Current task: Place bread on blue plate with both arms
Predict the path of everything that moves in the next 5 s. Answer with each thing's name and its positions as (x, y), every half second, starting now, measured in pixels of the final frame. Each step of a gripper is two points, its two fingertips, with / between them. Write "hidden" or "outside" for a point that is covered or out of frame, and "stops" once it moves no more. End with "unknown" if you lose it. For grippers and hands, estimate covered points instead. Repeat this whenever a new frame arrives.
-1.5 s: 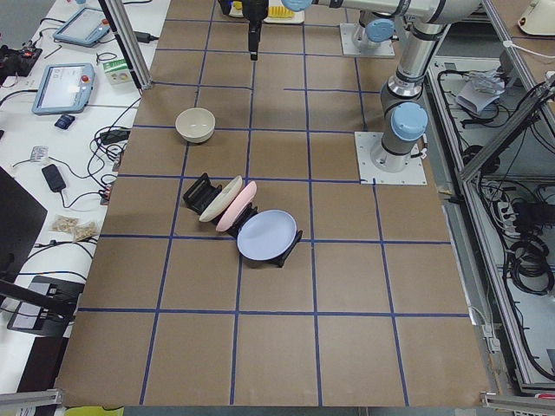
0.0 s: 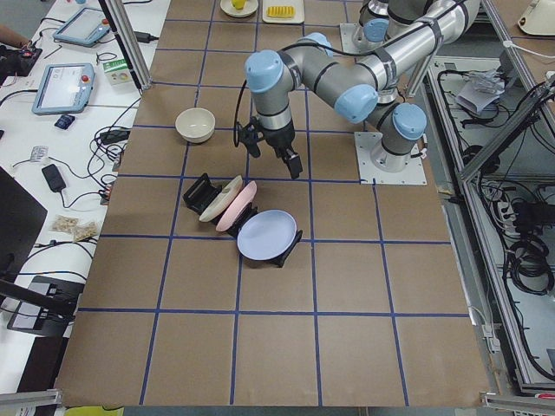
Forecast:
blue plate: (267, 235) (267, 235) (267, 235) (267, 235) (268, 234) (270, 233) (278, 222) (286, 211) (289, 184) (283, 129) (267, 99)
left gripper: (293, 179)/(297, 173) (293, 205)/(298, 200) (294, 232)/(299, 227) (294, 259)/(300, 254) (292, 256)/(296, 252) (291, 252)/(294, 249) (298, 240)/(301, 237) (305, 227)/(308, 225) (305, 200)/(307, 198) (291, 147)/(293, 145) (271, 116)/(273, 115)

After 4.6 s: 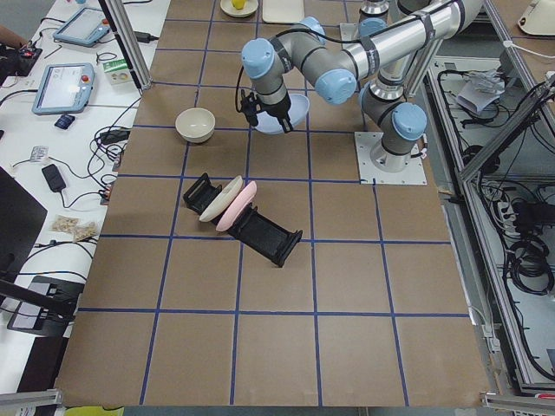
blue plate: (282, 114) (261, 94) (258, 88) stops
yellow ridged bread: hidden hidden (264, 2) hidden hidden hidden hidden (262, 83) stops
left gripper: (287, 133)/(290, 131) (266, 110)/(267, 109) (262, 101)/(265, 101) (254, 95)/(257, 94) (243, 81)/(247, 79) (239, 56)/(242, 54) (235, 31)/(237, 28) (232, 17)/(234, 15) stops
right gripper: outside outside (262, 4)/(262, 1) outside outside outside outside (260, 83)/(260, 78) (259, 75)/(259, 69) (259, 66)/(259, 61) (257, 65)/(257, 60)

